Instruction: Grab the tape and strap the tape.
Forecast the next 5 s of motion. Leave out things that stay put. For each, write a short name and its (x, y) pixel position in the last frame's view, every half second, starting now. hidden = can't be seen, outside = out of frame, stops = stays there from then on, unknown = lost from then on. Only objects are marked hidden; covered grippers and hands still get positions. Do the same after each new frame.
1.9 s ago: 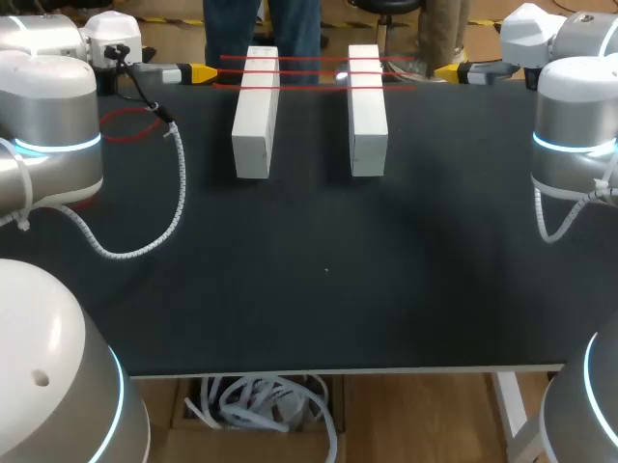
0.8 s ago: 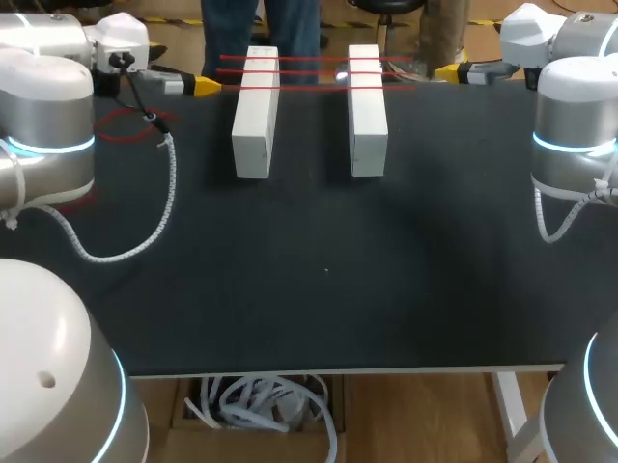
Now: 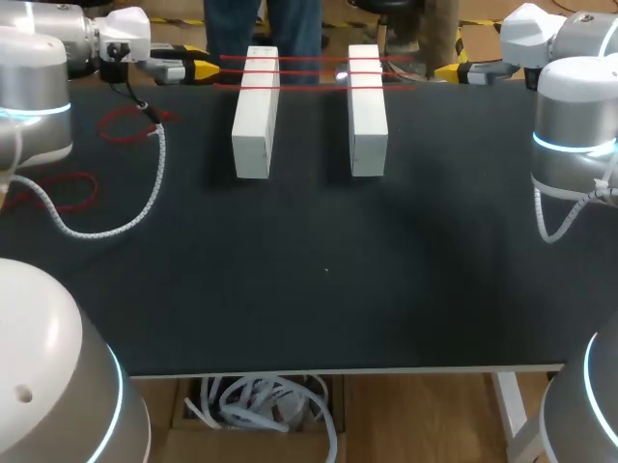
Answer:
red zip tie: (315, 88) (315, 88) (315, 88) (315, 88) (315, 88) (315, 88) (315, 88) (315, 88) (317, 89) (319, 90) (327, 90)
robot's left gripper: (206, 62) (212, 63) (217, 68) (216, 74) (212, 82) (213, 84) (215, 85) (214, 85) (214, 85) (217, 85) (228, 71)

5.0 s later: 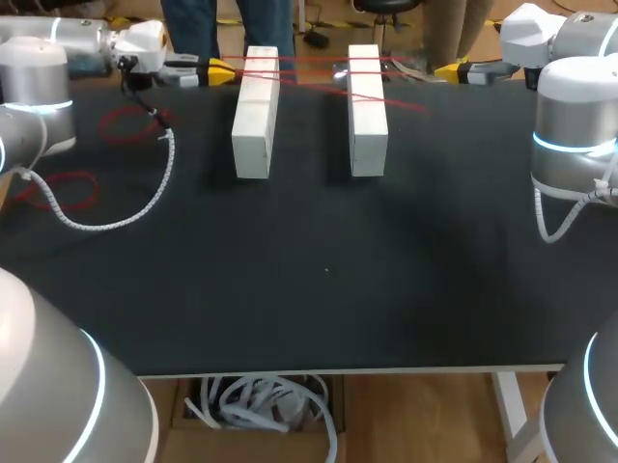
red zip tie: (327, 90) (337, 82) (347, 53) (356, 58) (357, 55) (359, 54) (370, 39) (385, 29) (394, 31) stops
robot's left gripper: (228, 71) (246, 53) (260, 42) (267, 39) (267, 36) (268, 32) (278, 24) (292, 18) (300, 21) stops

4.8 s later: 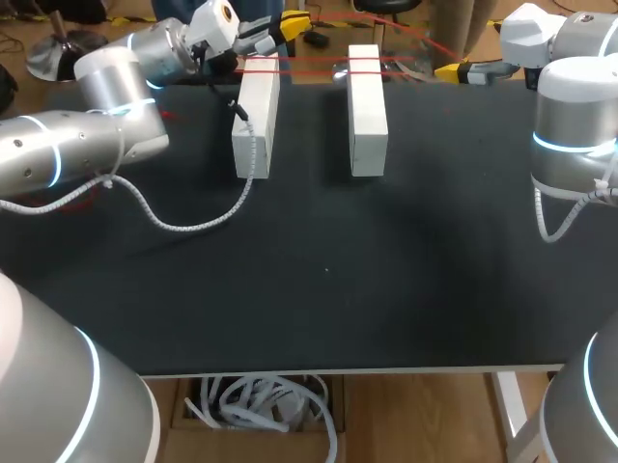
robot's right gripper: (468, 51) (468, 51) (468, 51) (468, 51) (466, 48) (472, 39) (466, 48) (466, 52) (467, 50) (466, 45) (489, 43)

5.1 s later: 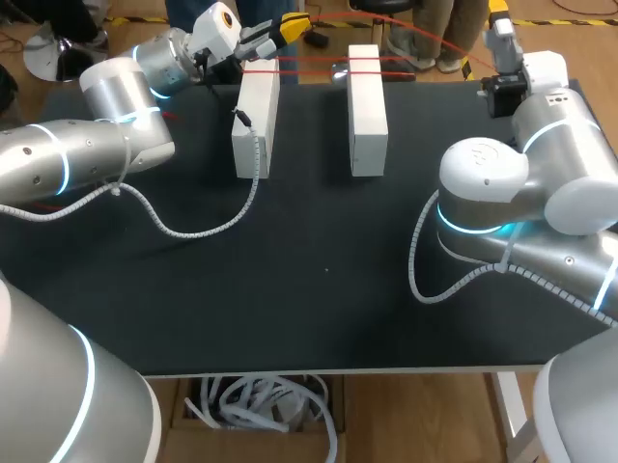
red zip tie: (401, 30) (401, 31) (401, 30) (402, 29) (404, 27) (407, 25) (411, 24) (415, 26) (418, 28) (418, 30) (418, 38)

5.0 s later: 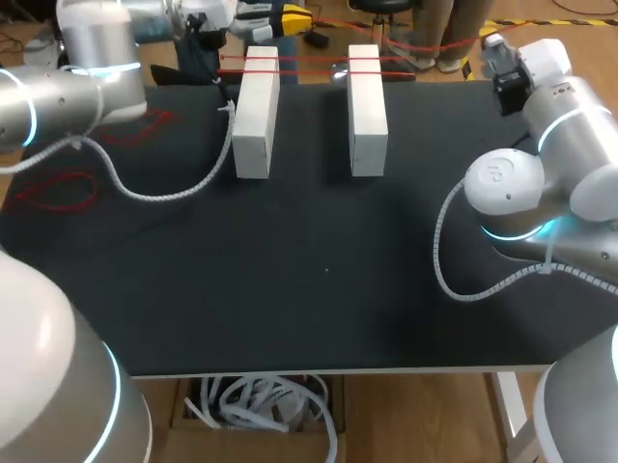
red zip tie: (418, 38) (419, 40) (420, 40) (425, 49) (429, 55) (430, 57) (432, 58) (433, 59) (434, 60) (436, 59) (442, 52)
robot's left gripper: (304, 17) (306, 16) (308, 14) (326, 24) (350, 22) (357, 21) (363, 21) (367, 21) (374, 21) stops
robot's right gripper: (486, 38) (486, 38) (486, 38) (486, 38) (486, 38) (486, 38) (486, 38) (486, 38) (486, 38) (491, 38) (504, 36)

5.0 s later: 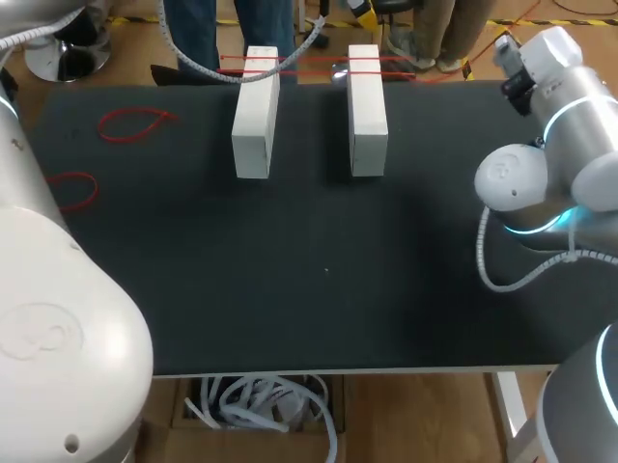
red zip tie: (442, 52) (441, 48) (439, 47) (441, 42) (444, 38) (444, 34) (443, 31) (439, 30) (436, 29) (428, 29) (417, 31)
robot's right gripper: (504, 36) (504, 29) (498, 25) (499, 17) (501, 14) (505, 13) (503, 8) (502, 8) outside outside (464, 5)

